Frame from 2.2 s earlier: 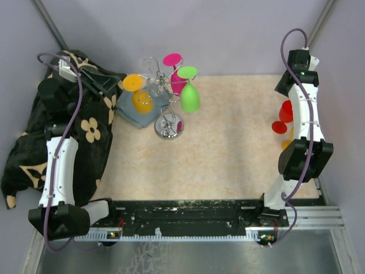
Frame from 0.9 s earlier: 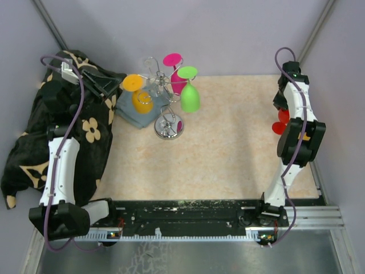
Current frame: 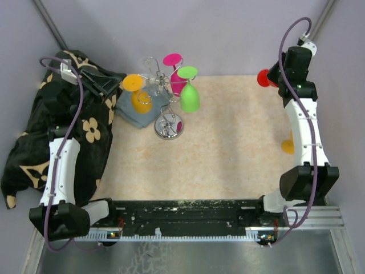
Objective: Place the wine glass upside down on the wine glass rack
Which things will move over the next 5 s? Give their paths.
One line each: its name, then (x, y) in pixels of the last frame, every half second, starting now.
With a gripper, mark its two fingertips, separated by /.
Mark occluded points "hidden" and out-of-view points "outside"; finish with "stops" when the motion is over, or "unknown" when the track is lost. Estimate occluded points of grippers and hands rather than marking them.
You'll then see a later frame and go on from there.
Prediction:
red wine glass: (276, 77) (247, 44) (212, 25) (167, 57) (156, 65) (154, 63) (154, 63) (153, 63) (150, 62) (139, 61) (140, 84)
robot's left gripper: (118, 83)/(120, 78) (118, 80)/(119, 75) (122, 75)/(118, 71) (127, 72)/(118, 70) (131, 71)/(122, 68) (130, 70)/(120, 68) (127, 69)/(117, 67) (124, 69)/(123, 69) (121, 67)/(121, 67) (107, 68)/(107, 68) (118, 87)/(118, 87)
robot's right gripper: (271, 71)/(272, 71) (253, 33)/(253, 34) (221, 25)/(220, 25) (178, 58)/(178, 58) (167, 66)/(166, 66) (167, 62)/(167, 62) (166, 62)/(166, 62) (166, 62)/(165, 62) (168, 62)/(164, 62) (179, 60)/(176, 61) (198, 52)/(199, 50)

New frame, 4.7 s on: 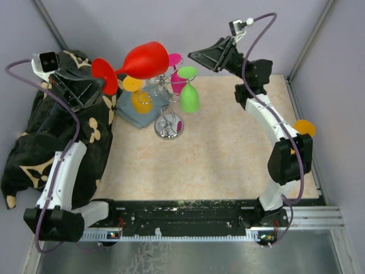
red wine glass: (136, 64) (142, 94) (148, 120) (149, 120) (152, 115) (154, 107) (152, 102) (150, 103) (150, 107) (150, 111) (150, 112)
robot's left gripper: (104, 78)/(104, 78) (124, 89)/(124, 89) (137, 112)/(137, 112) (142, 109)/(142, 109) (151, 106)/(151, 106) (154, 97)/(154, 97) (151, 91)/(151, 91) (146, 91)/(146, 91) (141, 94)/(141, 94) (146, 100)/(146, 100) (149, 106)/(150, 104)
robot's right gripper: (189, 55)/(187, 55) (201, 52)/(202, 50) (203, 56)/(206, 55) (203, 57)/(206, 56) (203, 58)/(206, 57) (203, 58)/(206, 58) stops

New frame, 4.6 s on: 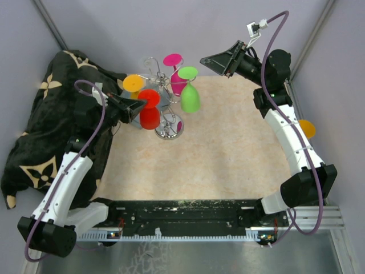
orange wine glass: (299, 135) (299, 135) (299, 135) (299, 135) (299, 135) (299, 135) (299, 135) (299, 134) (298, 131) (290, 116) (267, 84)
robot's left gripper: (147, 101)/(147, 101) (149, 107)/(150, 103) (144, 116)/(146, 111) (138, 122)/(142, 119) (138, 127)/(142, 127) (137, 132)/(142, 132) (137, 134)/(141, 134) (138, 135)/(142, 134) (139, 134)/(143, 133) (136, 128)/(140, 127) (131, 115)/(135, 113)
robot's right gripper: (201, 60)/(203, 59) (201, 60)/(204, 60) (204, 70)/(210, 71) (244, 91)/(253, 94) (282, 110)/(292, 115) (293, 121)/(303, 126) (290, 125)/(300, 129) (291, 129)/(299, 132) (294, 129)/(295, 130) (281, 107)/(281, 107) (263, 80)/(264, 81)

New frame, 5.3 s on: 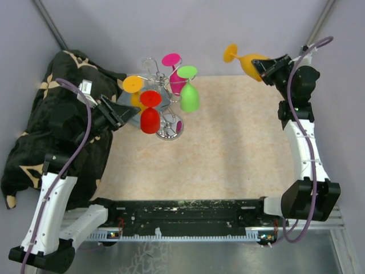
orange wine glass: (250, 63) (224, 54) (194, 61) (183, 66) (175, 69) (174, 70) (164, 78) (162, 79) (155, 72) (151, 72) (160, 91)
robot's left gripper: (137, 110)/(140, 108) (146, 97)/(148, 94) (150, 85)/(149, 83) (145, 83)/(141, 82) (145, 85)/(140, 84) (142, 85)/(135, 84) (139, 82)/(132, 81) (133, 81)/(133, 81) (127, 78)/(127, 78) (127, 72)/(127, 72) (148, 92)/(148, 92)
robot's right gripper: (253, 61)/(253, 61) (245, 42)/(245, 41) (211, 61)/(210, 61) (191, 69)/(191, 69) (192, 68)/(191, 68) (191, 68)/(190, 68) (181, 77)/(180, 77) (180, 79)/(180, 79) (187, 77)/(179, 78) (208, 68)/(205, 66) (206, 68)/(208, 67)

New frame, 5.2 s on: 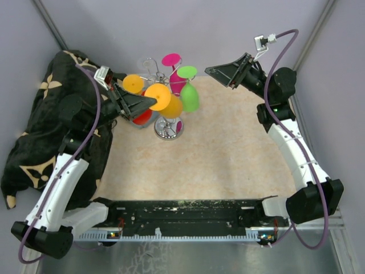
red wine glass: (145, 109) (155, 116) (153, 114) (151, 113) (150, 114) (151, 113) (151, 112) (149, 114) stops
orange wine glass: (166, 103) (174, 107) (184, 115) (188, 115) (182, 107) (181, 105) (181, 102) (180, 101) stops
robot's left gripper: (156, 100)/(156, 100) (163, 103)/(163, 103) (177, 112)/(177, 112) (186, 109)/(186, 109) (183, 101)/(183, 101) (184, 98)/(184, 98) (184, 94)/(184, 94) (182, 92)/(182, 92) (181, 91)/(181, 91) (182, 92)/(182, 92) (179, 90)/(179, 90)

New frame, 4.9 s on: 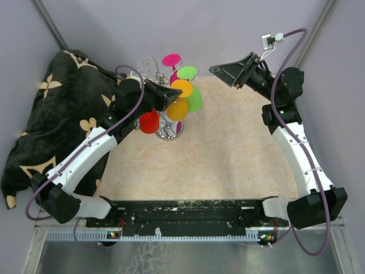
orange wine glass: (179, 102) (176, 102) (176, 103) (171, 104) (167, 105) (166, 105) (166, 108) (168, 110) (170, 111) (171, 112) (174, 112)
robot's left gripper: (180, 91)/(180, 91) (176, 89)/(176, 89) (175, 90)/(175, 90) (172, 91)/(172, 91) (168, 91)/(168, 91) (165, 91)/(165, 91) (166, 98)/(166, 98) (171, 100)/(171, 100) (171, 100)/(171, 100) (171, 101)/(171, 101) (175, 102)/(175, 102)

